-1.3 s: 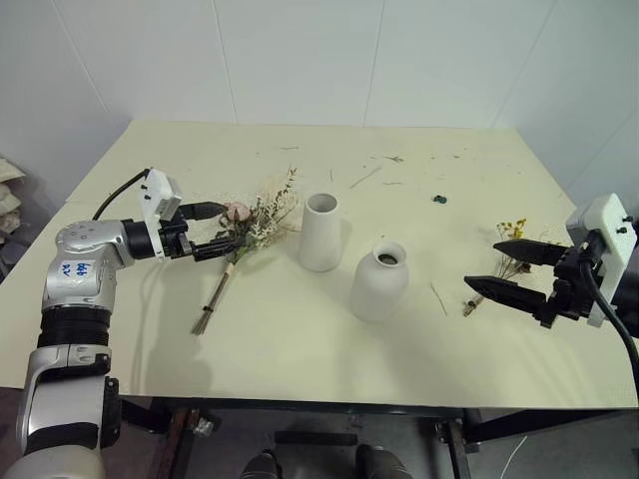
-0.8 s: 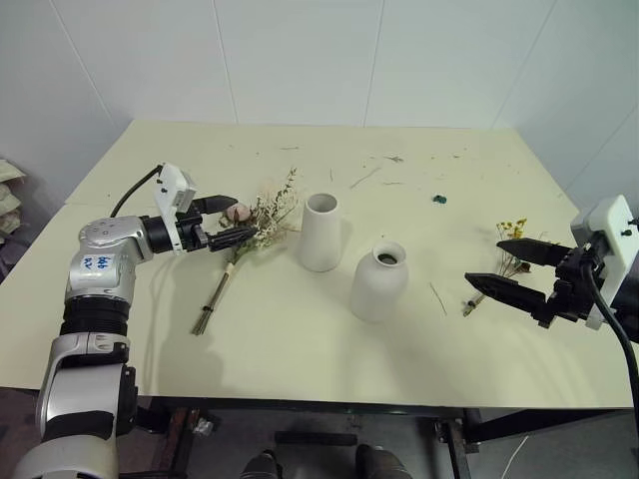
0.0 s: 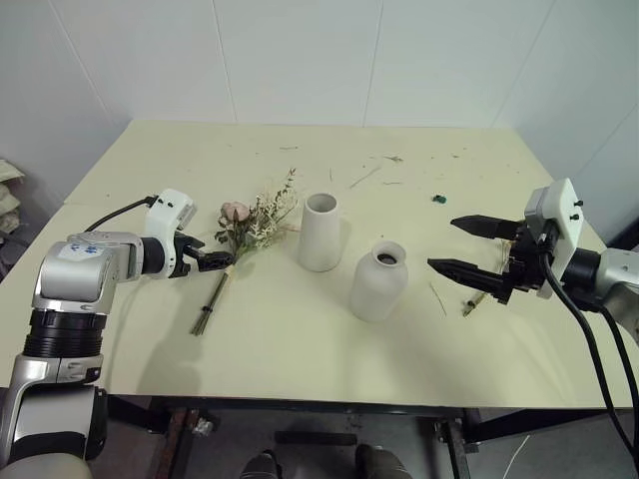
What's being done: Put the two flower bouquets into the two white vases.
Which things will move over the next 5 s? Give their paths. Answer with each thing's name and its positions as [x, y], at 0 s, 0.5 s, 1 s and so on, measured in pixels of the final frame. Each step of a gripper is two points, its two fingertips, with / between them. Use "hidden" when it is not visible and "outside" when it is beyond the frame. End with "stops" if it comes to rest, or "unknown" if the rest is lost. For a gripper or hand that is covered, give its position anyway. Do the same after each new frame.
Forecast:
pink rose bouquet: [248, 237] [248, 237] [249, 237] [251, 239] [259, 165] [272, 40] [298, 36] [319, 54] [339, 86] [359, 121] [366, 129]
left gripper: [206, 244]/[235, 257] [213, 256]/[240, 267] [219, 264]/[241, 276] [224, 266]/[237, 276] [246, 202]/[255, 208] [281, 96]/[290, 99] [309, 98]/[317, 102] [326, 124]/[334, 128] [332, 146]/[349, 157] [317, 167]/[338, 193] [280, 183]/[292, 216]
right gripper: [450, 222]/[427, 260] [450, 228]/[427, 268] [451, 231]/[429, 271] [457, 231]/[432, 270] [466, 229]/[439, 268] [478, 226]/[446, 264] [486, 230]/[450, 270] [495, 237]/[457, 275] [501, 241]/[460, 277] [501, 236]/[461, 274] [505, 248]/[463, 283]

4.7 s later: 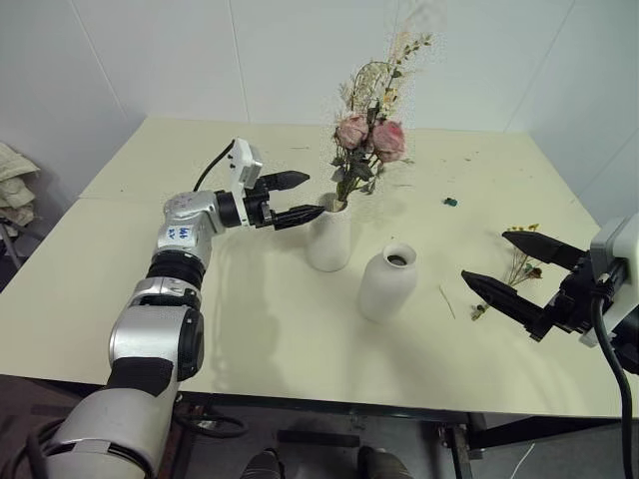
pink rose bouquet: [367, 130] [365, 128] [358, 128] [357, 128] [357, 128] [356, 128] stops
yellow dried flower bouquet: [511, 261] [511, 261] [511, 261] [511, 261] [511, 261] [489, 263] [521, 176] [441, 79] [382, 96] [375, 134] [378, 173]
left gripper: [310, 177]/[326, 209] [260, 187]/[270, 222] [251, 194]/[257, 230] [244, 195]/[248, 235] [246, 197]/[250, 238] [251, 198]/[255, 240] [259, 197]/[262, 239] [258, 194]/[262, 235] [248, 195]/[253, 236] [244, 194]/[249, 236] [245, 191]/[250, 234]
right gripper: [501, 234]/[461, 272] [508, 258]/[464, 290] [547, 266]/[497, 275] [513, 263]/[486, 269] [493, 275]/[468, 282] [482, 277]/[468, 280] [518, 219]/[511, 222] [438, 147]/[429, 151] [391, 174]/[382, 177] [386, 208]/[377, 211] [391, 221]/[375, 233]

